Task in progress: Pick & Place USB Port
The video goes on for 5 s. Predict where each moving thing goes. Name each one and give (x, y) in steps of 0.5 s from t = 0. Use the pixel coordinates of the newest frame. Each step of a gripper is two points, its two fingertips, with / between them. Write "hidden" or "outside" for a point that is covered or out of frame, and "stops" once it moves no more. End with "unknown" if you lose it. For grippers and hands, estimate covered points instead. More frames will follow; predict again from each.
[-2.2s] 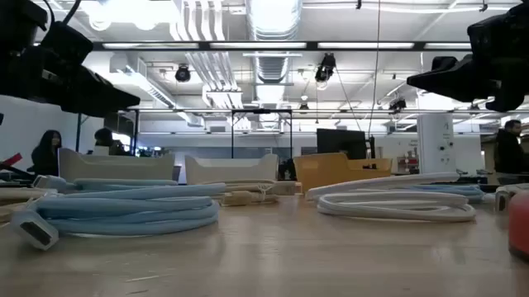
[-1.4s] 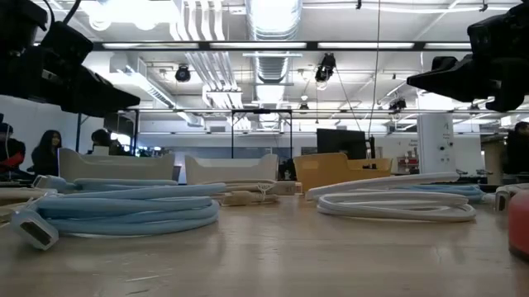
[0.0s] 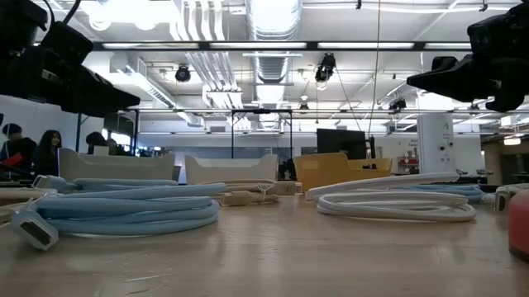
robot's left gripper: (132, 107)/(132, 107) (132, 107)/(132, 107) (132, 107)/(132, 107) (132, 107)/(132, 107) (132, 107)/(132, 107) (132, 107)/(132, 107) (132, 107)/(132, 107) (138, 77)/(138, 77) (139, 73)/(139, 73) (142, 76)/(141, 69) (153, 73)/(151, 64)
robot's right gripper: (409, 82)/(408, 82) (410, 82)/(408, 82) (409, 82)/(408, 82) (409, 82)/(408, 82) (409, 82)/(408, 82) (409, 82)/(408, 82) (407, 84)/(406, 83) (408, 76)/(407, 78) (401, 68)/(401, 70) (401, 46)/(401, 48) (376, 50)/(375, 58)

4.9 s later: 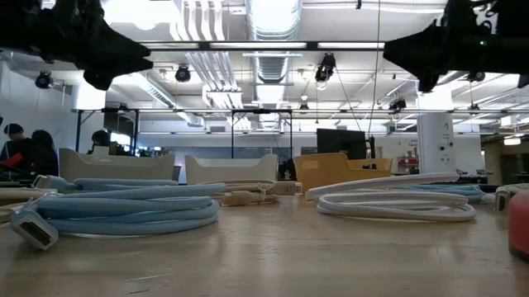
light blue coiled cable: (109, 189) (109, 189) (109, 189) (123, 180) (147, 143) (138, 118) (126, 125) (128, 142) (124, 158) (122, 162) (120, 163)
beige coiled cable: (241, 192) (241, 192) (241, 192) (251, 191) (267, 192) (274, 193) stops
robot's left gripper: (151, 68)/(150, 58) (156, 127)/(154, 118) (139, 186)/(138, 181) (140, 193)/(140, 193) (169, 136)/(169, 136) (145, 118)/(145, 120) (119, 151)/(120, 153) (135, 155)/(135, 158) (130, 168)/(130, 172) (127, 171)/(127, 178) (133, 151)/(135, 157)
robot's right gripper: (381, 48)/(380, 56) (340, 95)/(341, 102) (308, 122)/(311, 126) (301, 132)/(303, 135) (302, 132)/(303, 134) (302, 132)/(303, 134) (301, 130)/(302, 132) stops

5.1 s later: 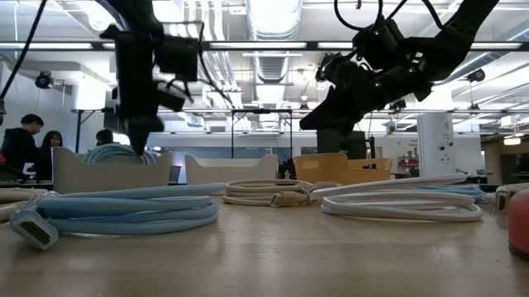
light blue coiled cable: (121, 212) (121, 212) (121, 212) (123, 212) (131, 211) (146, 205) (160, 161) (160, 111) (141, 101) (122, 123) (112, 146)
robot's left gripper: (139, 144)/(142, 149) (195, 106)/(197, 102) (184, 117)/(180, 109) (173, 175)/(165, 167) (175, 206)/(169, 204) (178, 192)/(177, 191) (178, 125)/(179, 125) (152, 71)/(153, 72) (119, 74)/(120, 74) (100, 98)/(101, 99) (95, 122)/(97, 123)
robot's right gripper: (300, 124)/(300, 126) (298, 113)/(297, 119) stops

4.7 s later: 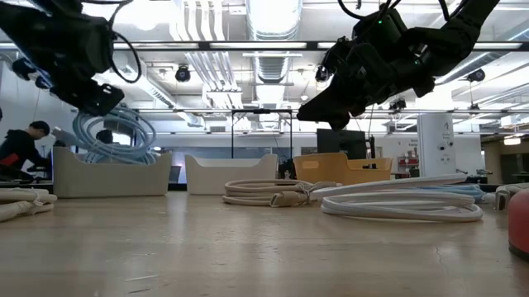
light blue coiled cable: (112, 136) (112, 152) (112, 154) stops
robot's left gripper: (93, 109)/(95, 110) (91, 129)/(93, 130) (87, 133)/(92, 135) (95, 119)/(108, 123) (122, 82)/(135, 84) (167, 84)/(176, 82) (200, 89)/(206, 83) stops
robot's right gripper: (299, 113)/(298, 117) (299, 113)/(297, 117) (299, 113)/(297, 117) (300, 111)/(297, 118) (302, 103)/(297, 113) (351, 142)/(353, 146) (386, 180)/(392, 181) (393, 189)/(400, 190) (409, 191)/(416, 190) (401, 180)/(408, 180) (398, 193)/(405, 194)

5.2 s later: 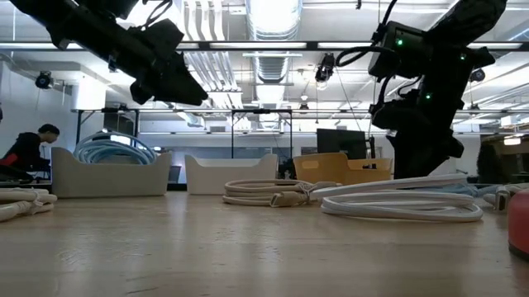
light blue coiled cable: (438, 193) (438, 194) (435, 192) (396, 167) (331, 122) (298, 100) (298, 100) (297, 101) (294, 104) (282, 93) (277, 99)
robot's left gripper: (199, 93)/(205, 87) (199, 93)/(205, 87) (199, 93)/(205, 87) (198, 93)/(205, 86) (218, 87)/(224, 75) (260, 81)/(264, 67) (282, 66)/(288, 54) (282, 66)/(287, 55) (283, 63)/(286, 56) (283, 54)/(285, 48) (276, 58)/(278, 56)
robot's right gripper: (398, 189)/(405, 190) (395, 184)/(403, 186) (388, 195)/(395, 197) (371, 164)/(371, 164) (302, 85)/(302, 85) (285, 80)/(285, 80) (285, 80)/(285, 80) (286, 82)/(286, 82) (287, 84)/(287, 84) (290, 94)/(291, 97) (293, 98)/(296, 104)

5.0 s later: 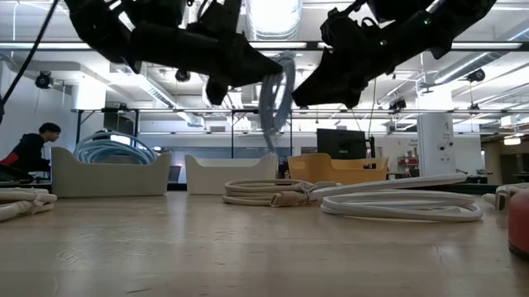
light blue coiled cable: (277, 99) (185, 97) (146, 113) (117, 125) (127, 116) (123, 118) (111, 136) (109, 148) (107, 154) stops
robot's left gripper: (276, 58)/(278, 56) (185, 61)/(186, 57) (129, 87)/(130, 84) (128, 98)/(130, 97) (141, 88)/(143, 87) (140, 91)/(142, 91) (128, 136)/(131, 138) (125, 147)/(133, 155) (154, 114)/(165, 121) (190, 99)/(200, 103) (190, 102)/(198, 106)
robot's right gripper: (293, 98)/(296, 104) (295, 100)/(297, 104) (295, 100)/(297, 104) (295, 100)/(297, 104) (295, 100)/(297, 104) (295, 100)/(297, 104) (295, 100)/(297, 103) (295, 100)/(297, 103) (295, 99)/(297, 104) (292, 119)/(295, 125) (250, 177)/(255, 180)

